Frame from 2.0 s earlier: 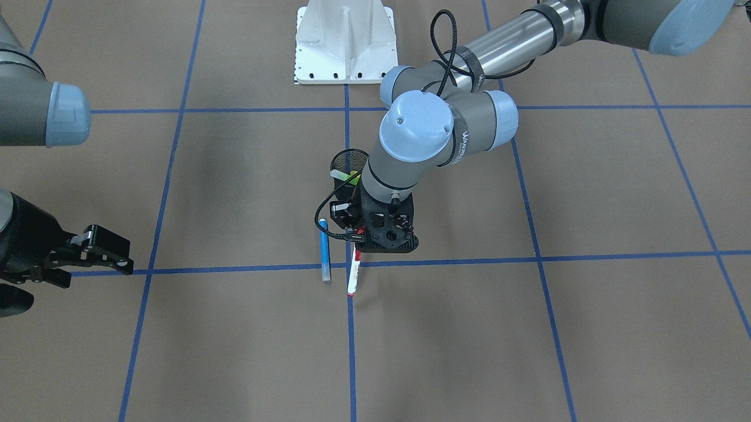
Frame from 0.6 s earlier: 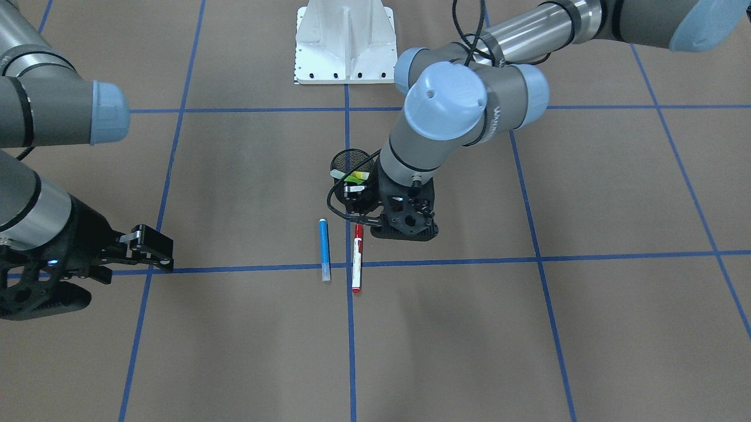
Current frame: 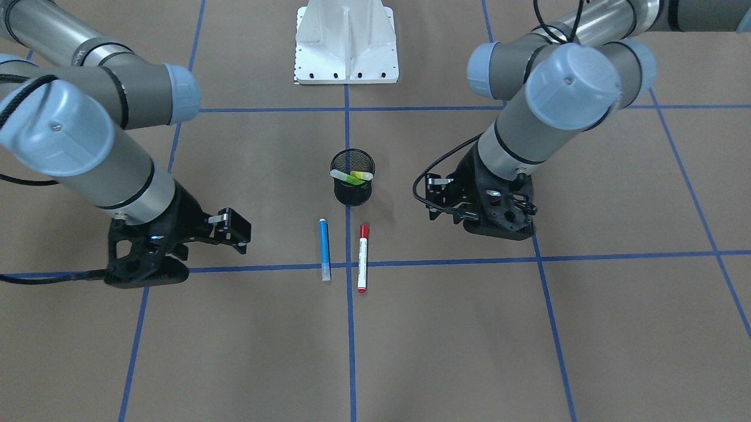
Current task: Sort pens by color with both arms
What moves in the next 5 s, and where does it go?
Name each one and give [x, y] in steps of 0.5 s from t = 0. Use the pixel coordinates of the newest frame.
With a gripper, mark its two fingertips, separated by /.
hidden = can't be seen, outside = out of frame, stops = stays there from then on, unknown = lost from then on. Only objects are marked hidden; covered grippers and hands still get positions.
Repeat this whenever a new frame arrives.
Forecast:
robot's left gripper: [465, 220]/[443, 216] [516, 220]/[493, 215] [546, 220]/[523, 214] [550, 220]/[527, 214] [567, 218]/[544, 211] [598, 216]/[574, 208] [604, 214]/[580, 207] [606, 215]/[582, 207] [609, 218]/[584, 211] stops
robot's right gripper: [256, 243]/[203, 249] [303, 217]/[255, 214] [324, 186]/[278, 189] [341, 166]/[296, 171] [336, 172]/[295, 164] [321, 180]/[286, 162] [333, 178]/[298, 162] [347, 179]/[313, 168] [354, 180]/[322, 173] stops

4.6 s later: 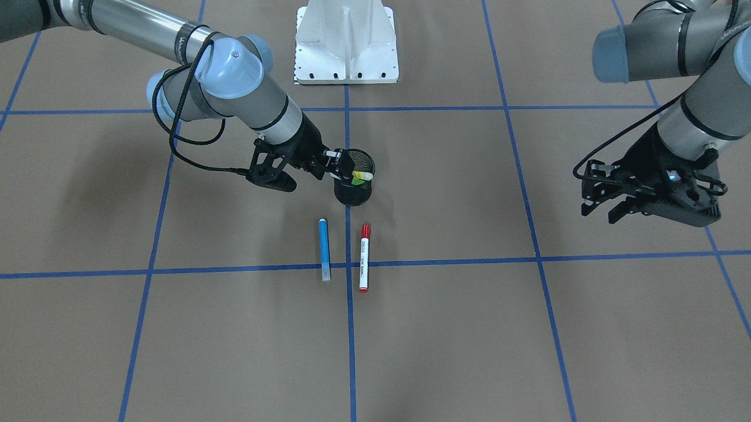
green highlighter: [349, 178] [349, 178] [350, 178] [350, 178] [350, 177] [351, 177] [352, 177] [350, 178] [345, 180] [347, 188] [360, 205]
robot's left gripper: [610, 220]/[584, 212] [610, 220]/[584, 213] [610, 221]/[584, 213] [613, 223]/[587, 216] [613, 223]/[586, 216] [614, 223]/[587, 216] [615, 223]/[588, 216] [613, 223]/[587, 217] [607, 223]/[581, 216] [599, 222]/[572, 215] [596, 224]/[569, 217]
robot's right gripper: [348, 182]/[322, 178] [348, 178]/[328, 175] [351, 175]/[332, 172] [353, 172]/[333, 170] [352, 174]/[334, 172] [349, 175]/[336, 173] [345, 176]/[338, 175] [345, 173]/[338, 172] [333, 174]/[326, 173] [325, 180]/[318, 180] [343, 189]/[334, 189]

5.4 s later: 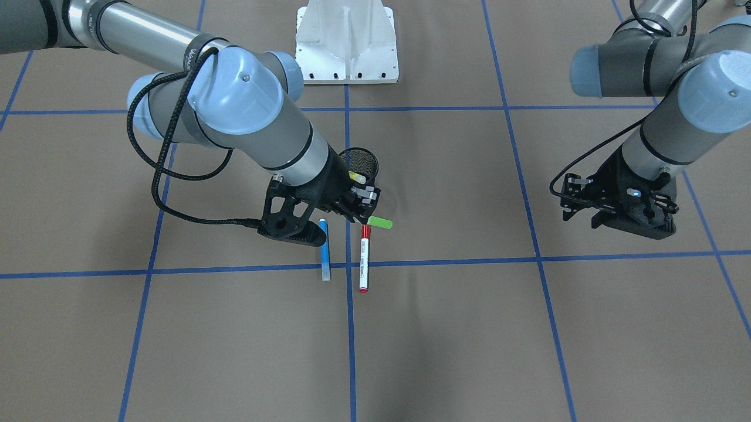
red and white marker: [364, 258] [364, 258] [364, 258] [364, 258] [364, 258] [364, 258] [348, 258] [340, 258] stops
green highlighter: [371, 219] [374, 221] [377, 222] hidden hidden hidden [408, 265] [422, 267] [441, 271] [452, 273] [452, 273]
robot's left gripper: [593, 225]/[566, 217] [593, 227]/[566, 220] [594, 228]/[566, 221] [594, 229]/[567, 221] [595, 229]/[567, 222] [595, 229]/[567, 222] [592, 230]/[565, 222] [566, 229]/[539, 223] [512, 204]/[486, 203] [438, 161]/[415, 163] [398, 149]/[375, 153]
robot's right gripper: [365, 219]/[356, 218] [373, 233]/[365, 232] [380, 225]/[371, 226] [384, 218]/[375, 220] [385, 216]/[377, 218] [388, 217]/[374, 220] [400, 216]/[359, 225] [350, 227]/[301, 237] [236, 236]/[188, 247] [142, 254]/[93, 262] [94, 254]/[42, 264]

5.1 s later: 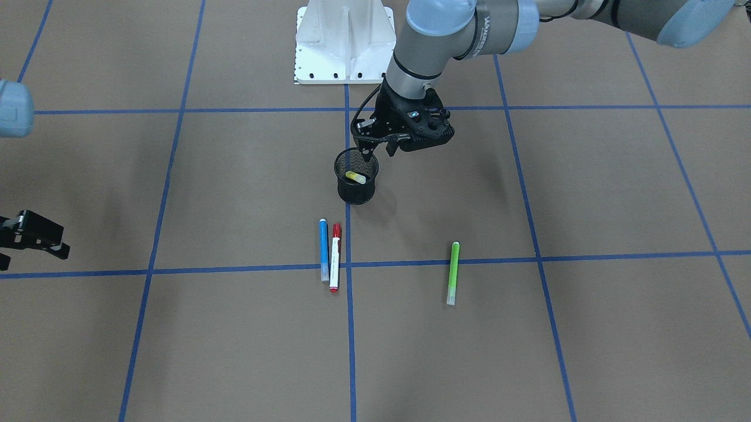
robot's left gripper: [391, 154]/[368, 159] [377, 179]/[354, 185] [368, 188]/[345, 194] [370, 186]/[347, 192] [376, 177]/[353, 183] [370, 171]/[347, 177] [370, 173]/[348, 178] [374, 179]/[352, 183] stops
robot's right gripper: [70, 255]/[16, 265] [3, 252]/outside [1, 250]/outside [7, 249]/outside [9, 248]/outside [10, 248]/outside [9, 247]/outside [11, 244]/outside stops

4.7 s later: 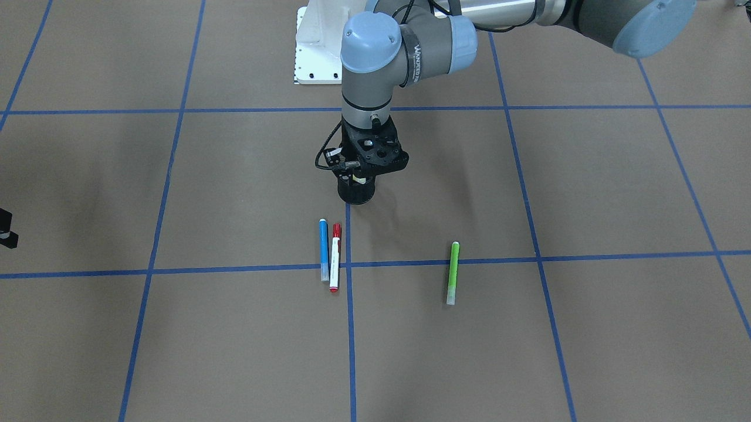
yellow highlighter: [356, 177] [356, 177] [356, 177] [355, 176] [353, 173] [351, 169] [390, 189] [436, 212] [481, 236] [507, 284] hidden
robot's left gripper: [372, 181]/[351, 185] [371, 182]/[353, 186] [370, 182]/[354, 185] [366, 183]/[357, 185] [365, 182]/[357, 184] [363, 166]/[355, 168] [376, 154]/[367, 155] [415, 174]/[406, 175] [498, 242]/[487, 243] [536, 316]/[526, 317] [524, 321]/[514, 321]

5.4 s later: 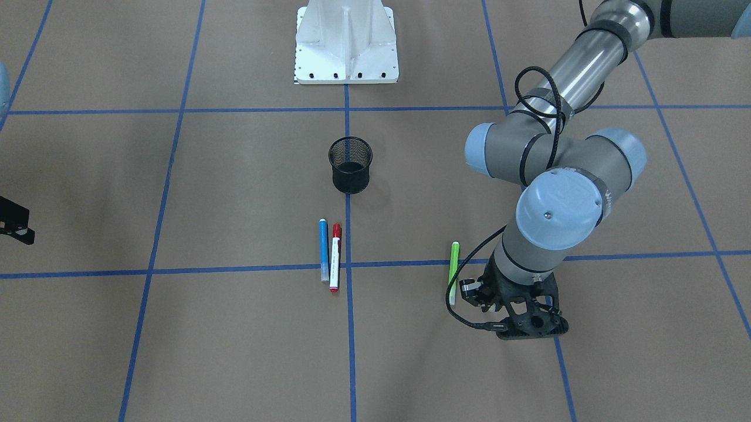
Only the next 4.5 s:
green highlighter: [452, 273] [452, 273] [442, 272] [433, 273] [424, 273] stops
robot's left gripper: [493, 307]/[484, 307] [484, 300]/[475, 300] [465, 294]/[457, 294] [444, 288]/[435, 289] [431, 279]/[422, 280] [455, 288]/[446, 289] [470, 290]/[461, 290] [464, 284]/[456, 284] [461, 277]/[453, 278] [464, 276]/[450, 277]

